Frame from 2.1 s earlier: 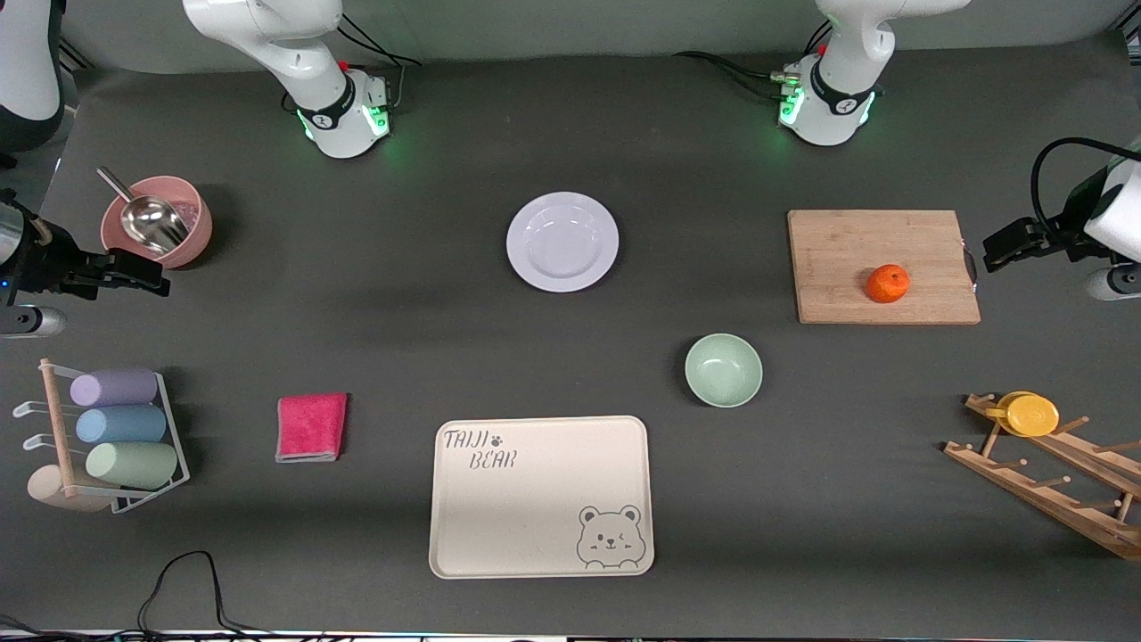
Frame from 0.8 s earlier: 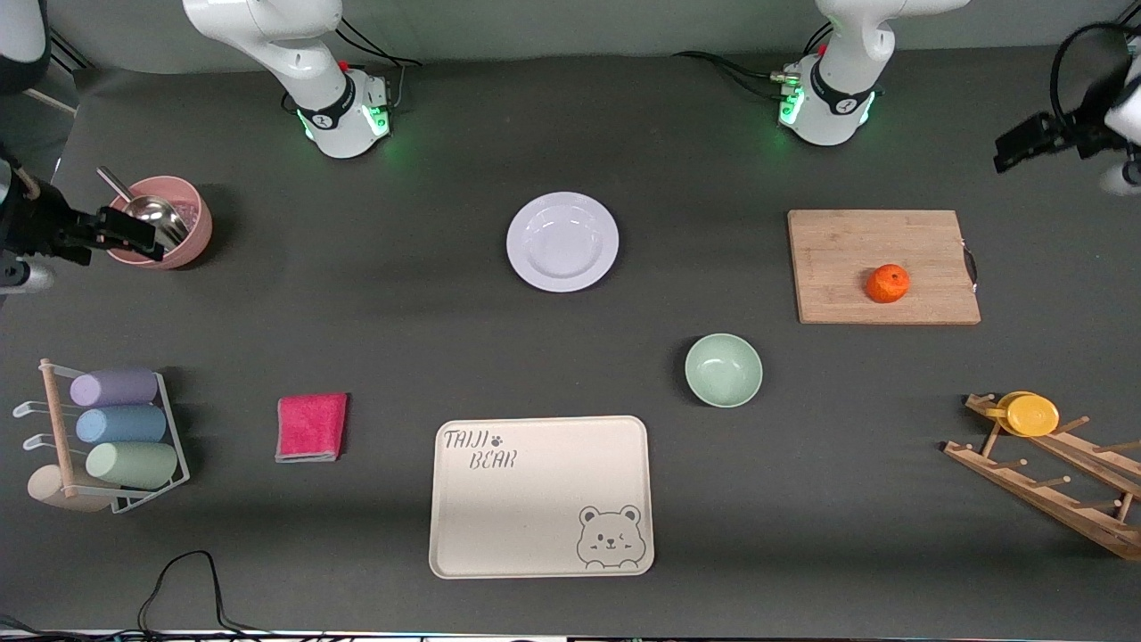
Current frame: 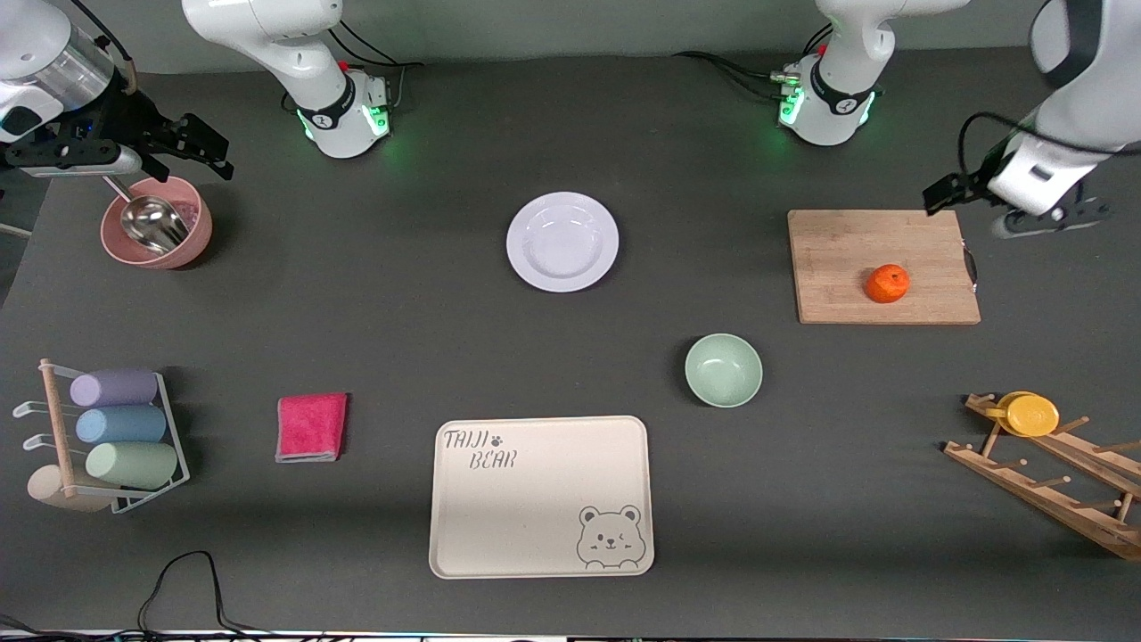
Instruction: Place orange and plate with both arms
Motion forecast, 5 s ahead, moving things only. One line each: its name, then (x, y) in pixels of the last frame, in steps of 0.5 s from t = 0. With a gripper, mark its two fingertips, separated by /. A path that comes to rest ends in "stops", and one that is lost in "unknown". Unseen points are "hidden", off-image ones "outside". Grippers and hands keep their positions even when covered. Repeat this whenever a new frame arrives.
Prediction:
orange: (888, 284) (888, 284) (888, 284) (888, 284) (888, 284) (906, 282) (933, 265) (962, 247) (821, 253) hidden hidden
robot's left gripper: (932, 208)/(992, 199) (888, 265)/(939, 258) (878, 285)/(925, 277) (869, 289)/(914, 281) (873, 288)/(904, 282) (889, 287)/(922, 281) (967, 269)/(1010, 263) (979, 245)/(1027, 241) (808, 259)/(851, 250) (629, 255)/(667, 243) (553, 252)/(585, 241)
robot's right gripper: (169, 178)/(228, 176) (221, 183)/(269, 174) (314, 207)/(341, 189) (383, 227)/(396, 206) (430, 248)/(436, 227) (446, 247)/(451, 228) (447, 246)/(452, 228) stops

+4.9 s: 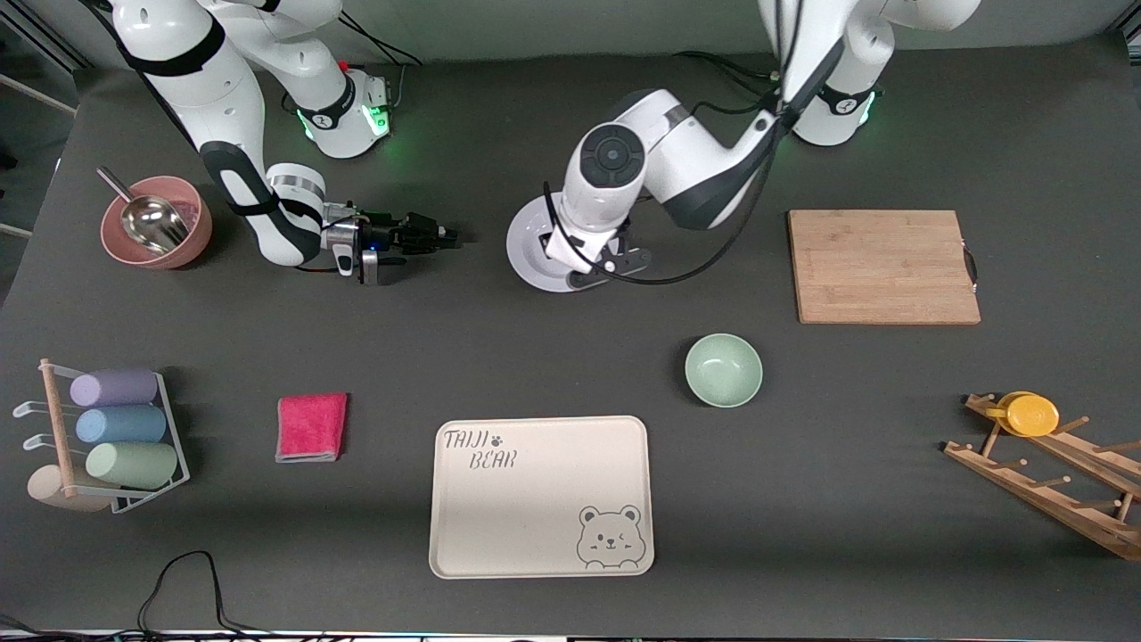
orange: hidden hidden hidden hidden (562, 251) (562, 251) (567, 252) (565, 264) (560, 257) (548, 309) (542, 419)
pale lavender plate: (562, 241) (562, 241) (562, 241) (562, 241) (562, 241) (563, 241) (569, 239) (565, 251) (558, 243) (546, 297) (544, 401)
robot's left gripper: (562, 252)/(595, 241) (547, 252)/(576, 243) (546, 255)/(574, 245) (557, 271)/(601, 255) (711, 317)/(767, 302) (856, 313)/(919, 304) (963, 282)/(1031, 272) (965, 280)/(1036, 271) (982, 275)/(1055, 264) (992, 264)/(1067, 252) (989, 268)/(1063, 258)
robot's right gripper: (455, 242)/(457, 235) (455, 243)/(457, 236) (455, 244)/(457, 237) (461, 249)/(464, 242) (493, 251)/(495, 244) (518, 256)/(521, 249) (529, 252)/(529, 251) (524, 263)/(525, 263) (514, 258)/(514, 257) (502, 306)/(502, 305) (492, 415)/(492, 415)

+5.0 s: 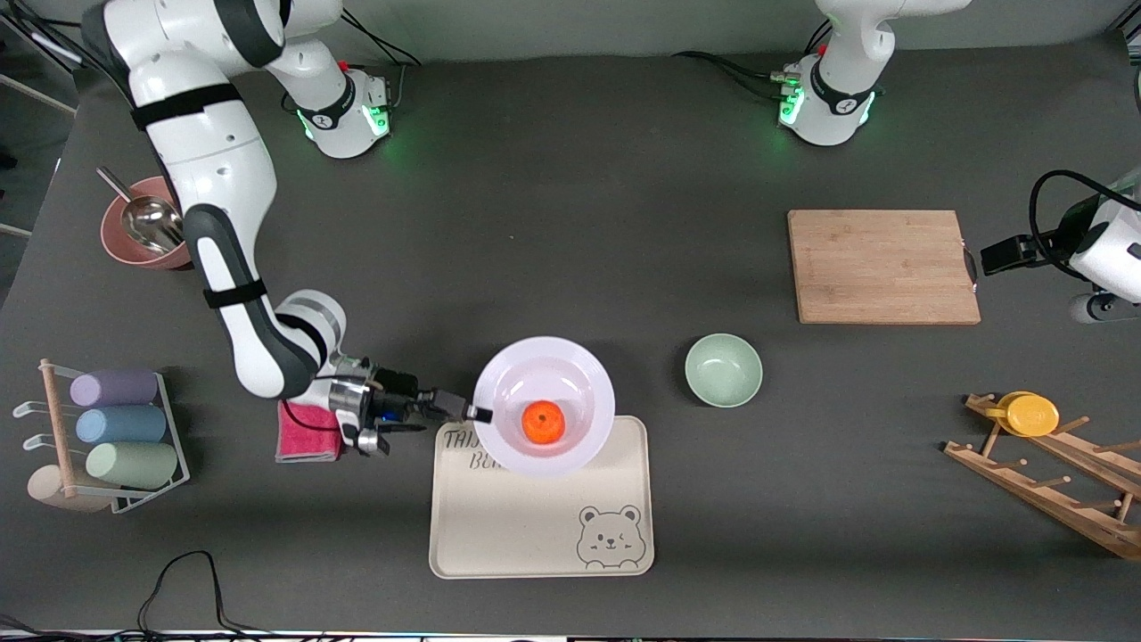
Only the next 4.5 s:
orange: (542, 423) (544, 464) (540, 473) stops
pale lavender plate: (544, 405) (545, 448) (542, 457) stops
robot's left gripper: (989, 268)/(1063, 258) (994, 266)/(1068, 257) (1009, 265)/(1083, 256) (1008, 265)/(1082, 257) (1007, 265)/(1081, 257) (1007, 265)/(1081, 257) (1006, 265)/(1081, 257) (1006, 265)/(1081, 258) (1018, 262)/(1094, 254) (1040, 218)/(1120, 209)
robot's right gripper: (492, 418)/(493, 418) (493, 467)/(493, 467) (493, 468)/(493, 468) (492, 469)/(494, 468) (490, 468)/(494, 467) (466, 469)/(478, 469) (380, 459)/(413, 448) (250, 396)/(301, 386) (155, 310)/(218, 308) (119, 300)/(181, 303)

